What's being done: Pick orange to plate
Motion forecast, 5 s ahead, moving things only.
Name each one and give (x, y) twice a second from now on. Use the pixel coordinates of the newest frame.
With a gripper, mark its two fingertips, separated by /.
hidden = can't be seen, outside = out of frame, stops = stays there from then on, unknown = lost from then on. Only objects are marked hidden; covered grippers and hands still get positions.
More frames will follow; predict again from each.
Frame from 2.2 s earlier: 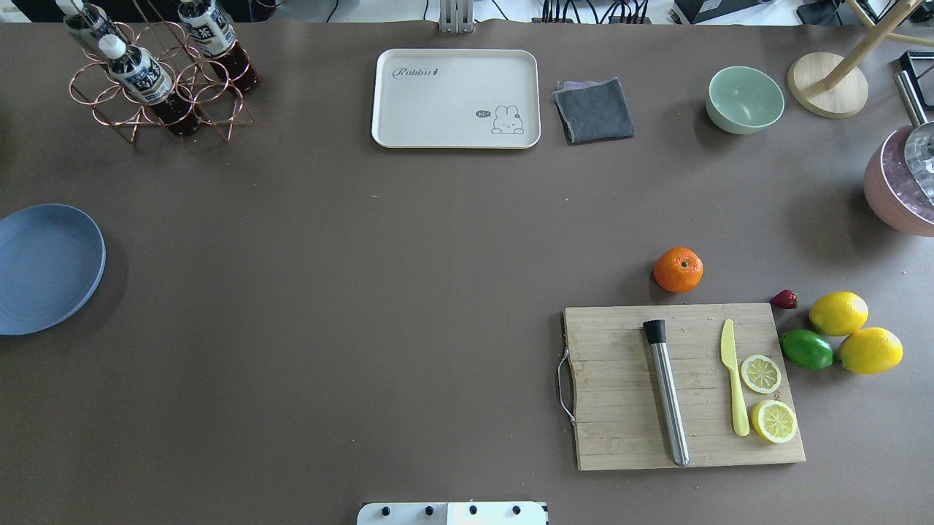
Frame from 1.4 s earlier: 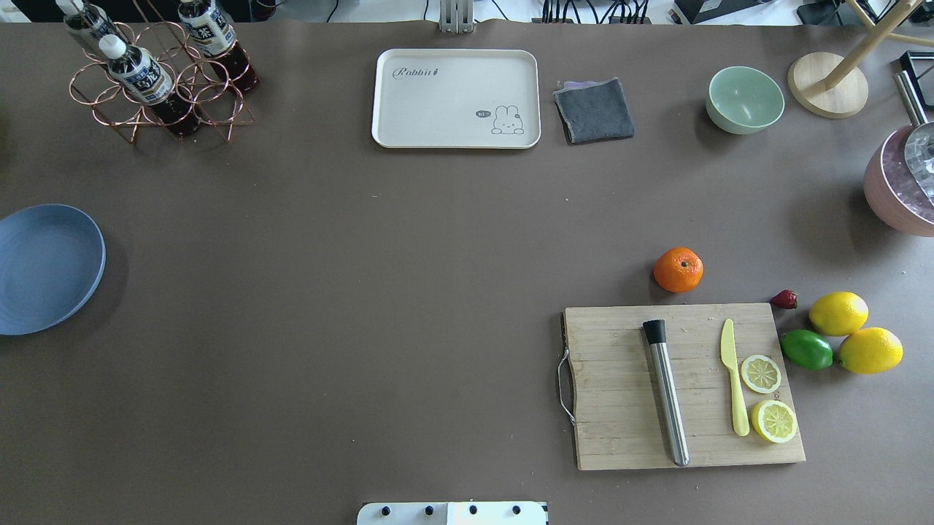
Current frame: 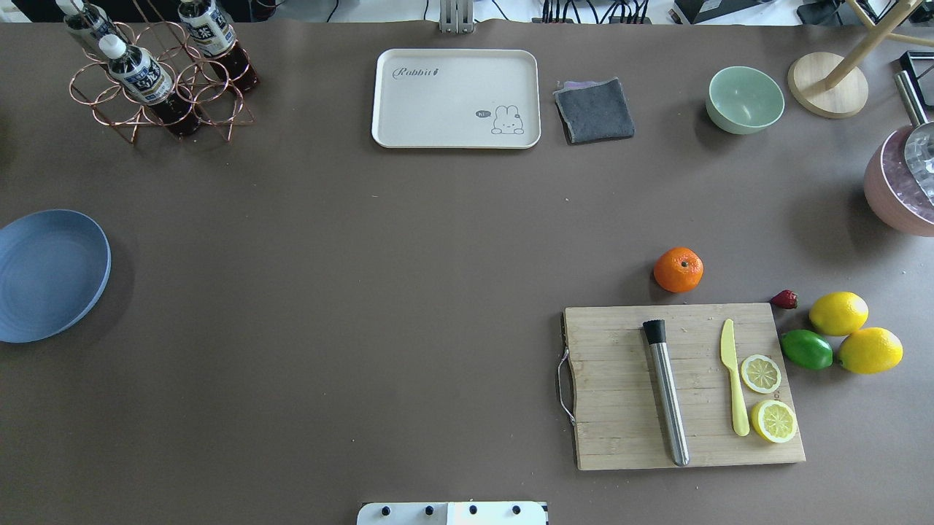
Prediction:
blue plate: (38, 276) (127, 237) (255, 252) (361, 285) (395, 299) (426, 314) (443, 321) stops
orange: (679, 270) (679, 270) (679, 270) (679, 270) (679, 270) (679, 270) (675, 268) (667, 265) (622, 270) (508, 301) (461, 330)
robot's left gripper: outside (55, 241)/(57, 241) (187, 268)/(189, 267) (326, 316)/(328, 315) (367, 335)/(369, 334) (374, 341)/(376, 340) (376, 342)/(378, 341) (366, 346)/(389, 336) (326, 335)/(369, 316) (212, 294)/(257, 282) (173, 286)/(219, 278)
robot's right gripper: outside (908, 220)/outside (784, 220)/(836, 220) (690, 252)/(743, 252) (668, 271)/(720, 268) (649, 275)/(700, 270) (653, 275)/(703, 270) (651, 274)/(691, 270) (579, 263)/(621, 263) (473, 307)/(517, 309) (434, 331)/(479, 333)

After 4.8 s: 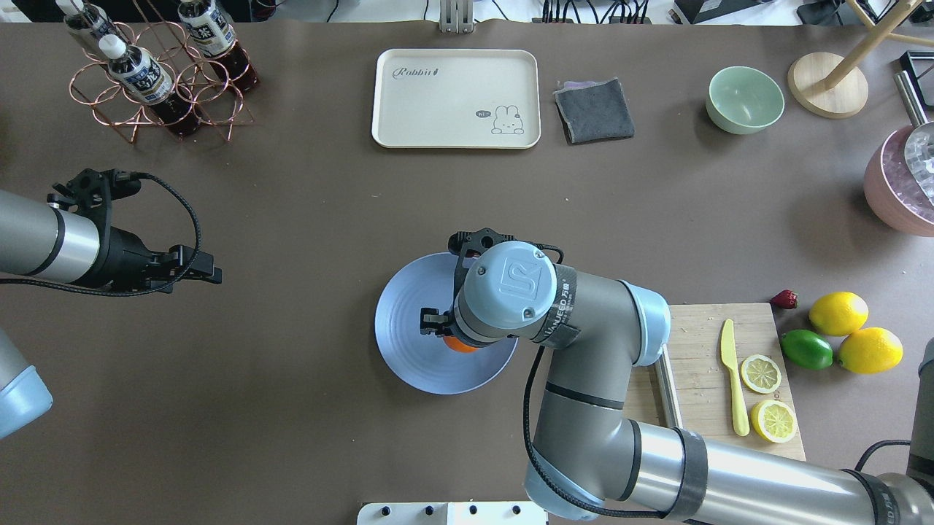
orange: (466, 330) (452, 329) (444, 326) stops
robot's left gripper: (176, 287)/(221, 279) (170, 286)/(219, 277) (171, 286)/(221, 277) (185, 285)/(234, 276) (101, 262)/(152, 254) outside outside outside outside outside outside
robot's right gripper: (442, 329)/(486, 331) (429, 331)/(474, 332) (421, 329)/(465, 330) (422, 311)/(479, 314) (568, 243)/(626, 246) (820, 214)/(875, 202) outside outside outside stops

